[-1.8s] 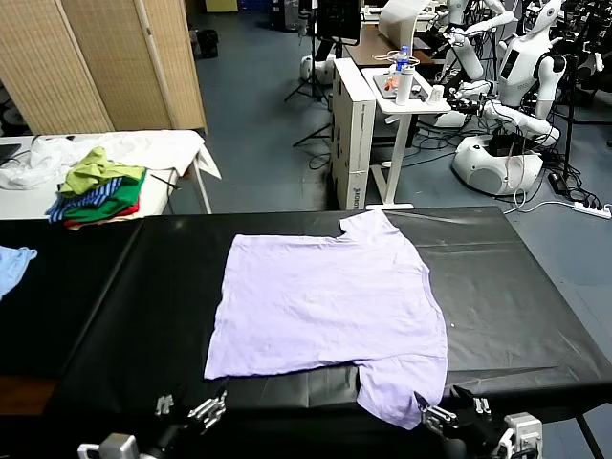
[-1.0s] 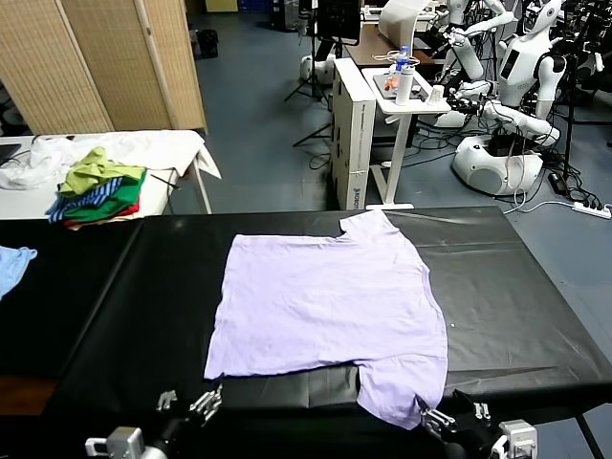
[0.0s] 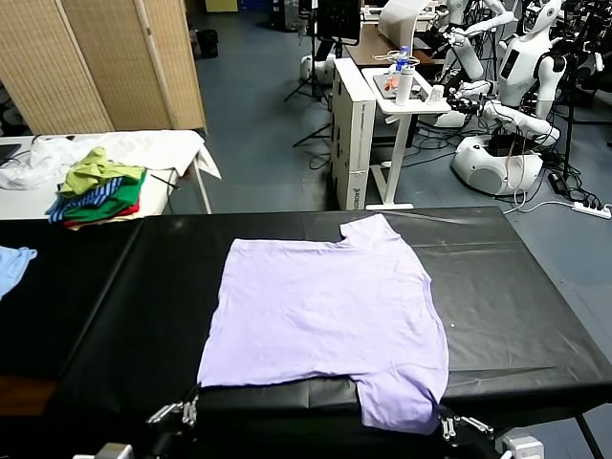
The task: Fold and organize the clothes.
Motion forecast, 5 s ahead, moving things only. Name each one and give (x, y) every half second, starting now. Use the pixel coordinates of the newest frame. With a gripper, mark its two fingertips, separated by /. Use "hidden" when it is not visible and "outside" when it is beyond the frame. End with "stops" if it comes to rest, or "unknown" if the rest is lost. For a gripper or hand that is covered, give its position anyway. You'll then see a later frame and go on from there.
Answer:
lavender T-shirt: (334, 317) (330, 312) (325, 302) (322, 291) (321, 289) (321, 288) (321, 288) (321, 288) (321, 288) (322, 291) (319, 307)
robot's left gripper: (198, 381)/(202, 381) (190, 359)/(194, 359) (192, 325)/(195, 325) (201, 307)/(204, 307) (201, 304)/(205, 304) (208, 303)/(211, 303) (191, 305)/(223, 310) (190, 326)/(227, 330) (196, 328)/(226, 331) (209, 333)/(212, 334) (192, 356)/(195, 357)
robot's right gripper: (435, 392)/(431, 393) (431, 339)/(428, 340) (434, 303)/(430, 303) (420, 290)/(417, 291) (418, 293)/(415, 293) (423, 292)/(410, 293) (443, 311)/(407, 318) (443, 332)/(412, 337) (432, 333)/(422, 335) (431, 342)/(427, 343) (432, 362)/(428, 363)

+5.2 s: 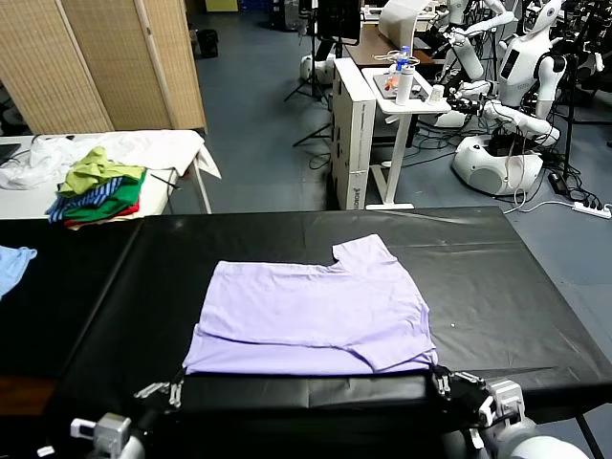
lavender T-shirt: (317, 316) (310, 328) stops
robot's left gripper: (187, 368)/(190, 369) (177, 385)/(182, 386) (149, 379)/(192, 386) (178, 313)/(214, 312) (191, 270)/(222, 269) (197, 262)/(227, 261) (198, 268)/(228, 268) (202, 275)/(224, 276) (206, 275)/(222, 275) (214, 275)/(223, 275) (216, 272)/(219, 272)
robot's right gripper: (429, 368)/(425, 369) (444, 380)/(416, 389) (443, 330)/(404, 340) (432, 259)/(398, 265) (419, 247)/(388, 251) (407, 250)/(376, 255) (399, 253)/(373, 257) (393, 257)/(373, 260) (389, 258)/(374, 260) (384, 259)/(379, 259) (383, 248)/(381, 248)

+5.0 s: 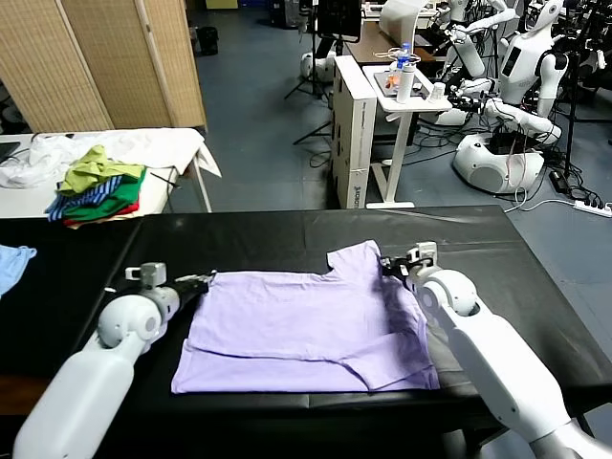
lavender T-shirt: (310, 328) (309, 327) (306, 330) (305, 338) (305, 344) (306, 349) stops
robot's left gripper: (216, 272)/(219, 272) (207, 269)/(210, 269) (203, 272)/(206, 272) (199, 284)/(202, 285) (197, 303)/(201, 304) (194, 324)/(197, 325) (194, 330)/(197, 331) (177, 333)/(199, 339) (169, 316)/(206, 322) (176, 313)/(210, 316) (180, 321)/(211, 323)
robot's right gripper: (383, 248)/(381, 248) (392, 247)/(390, 248) (395, 262)/(392, 262) (411, 286)/(408, 287) (414, 310)/(411, 311) (414, 325)/(411, 326) (413, 327)/(410, 328) (426, 313)/(396, 325) (430, 285)/(395, 290) (421, 290)/(388, 293) (414, 296)/(388, 298)

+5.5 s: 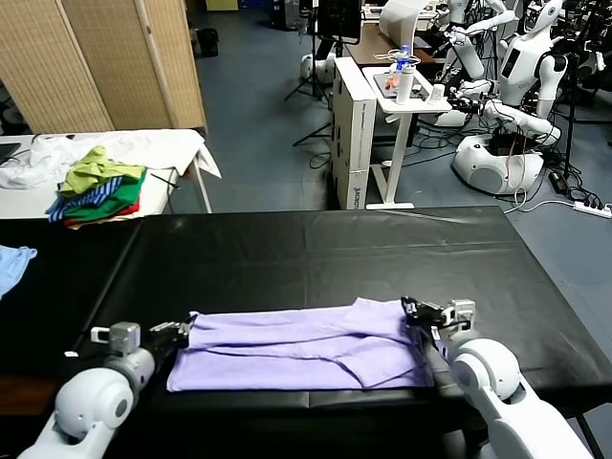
lavender T-shirt: (304, 348) (304, 344) (304, 343) (304, 343) (304, 343) (300, 344) (255, 340) (217, 335) (249, 335) (255, 336) (257, 337)
robot's left gripper: (198, 314)/(202, 315) (199, 308)/(202, 308) (165, 313)/(201, 314) (167, 329)/(203, 326) (175, 338)/(210, 333) (188, 339)/(205, 337) (161, 324)/(166, 325) (106, 307)/(112, 308) (209, 305)/(214, 305) (266, 313)/(270, 312) (281, 315)/(285, 314)
robot's right gripper: (406, 290)/(403, 290) (409, 292)/(400, 292) (427, 284)/(393, 288) (428, 284)/(393, 289) (427, 284)/(392, 290) (425, 283)/(390, 289) (425, 286)/(390, 292) (426, 290)/(390, 296) (437, 299)/(401, 304) (437, 305)/(400, 310) (435, 309)/(399, 314)

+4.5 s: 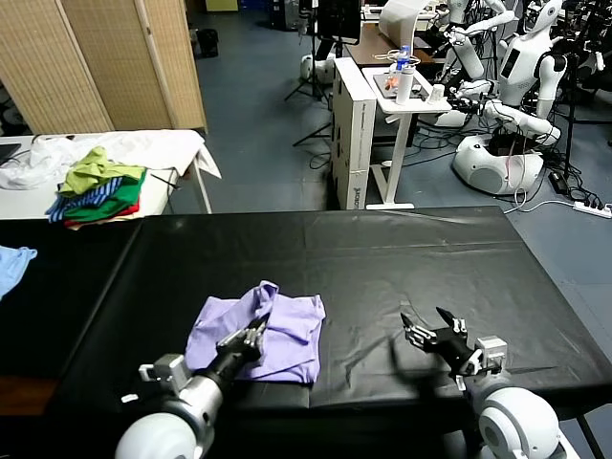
lavender T-shirt: (255, 336) (257, 337) (257, 338) (257, 338) (257, 339) (261, 337) (268, 336) stops
robot's left gripper: (266, 313)/(270, 312) (281, 315)/(285, 314) (288, 318)/(293, 318) (266, 305)/(302, 303) (212, 302)/(250, 303) (198, 306)/(236, 306) (196, 308)/(234, 308) (212, 305)/(246, 307) (202, 312)/(232, 311) (207, 316)/(234, 311) (219, 313)/(229, 311)
robot's right gripper: (437, 305)/(400, 310) (435, 309)/(399, 314) (424, 306)/(389, 312) (383, 299)/(351, 308) (327, 290)/(296, 302) (310, 298)/(290, 305) (313, 303)/(310, 304) (358, 285)/(326, 297) (378, 291)/(344, 302) stops

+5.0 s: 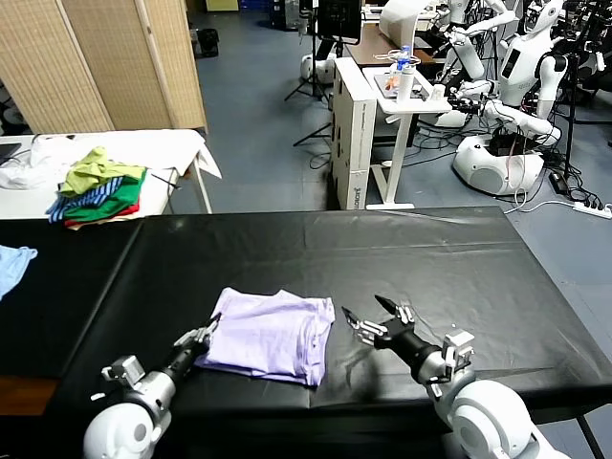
lavender T-shirt: (267, 335) (217, 331) (141, 323) (160, 320) (219, 327) (243, 335) (243, 335) (253, 334) (277, 333) (292, 333) (292, 333)
robot's left gripper: (219, 313)/(229, 311) (183, 308)/(187, 308) (111, 292)/(116, 292) (139, 281)/(144, 281) (261, 299)/(265, 298) (277, 303)/(296, 300) (237, 296)/(273, 294) (213, 291)/(250, 288) (202, 291)/(240, 288) (198, 291)/(236, 289) (182, 296)/(222, 295)
robot's right gripper: (375, 293)/(341, 304) (382, 295)/(348, 306) (377, 295)/(343, 306) (384, 299)/(349, 310) (381, 305)/(346, 316) (361, 312)/(329, 318) (328, 328)/(297, 332) (310, 333)/(306, 334) (350, 326)/(347, 326) (370, 318)/(362, 319) (402, 291)/(366, 301)

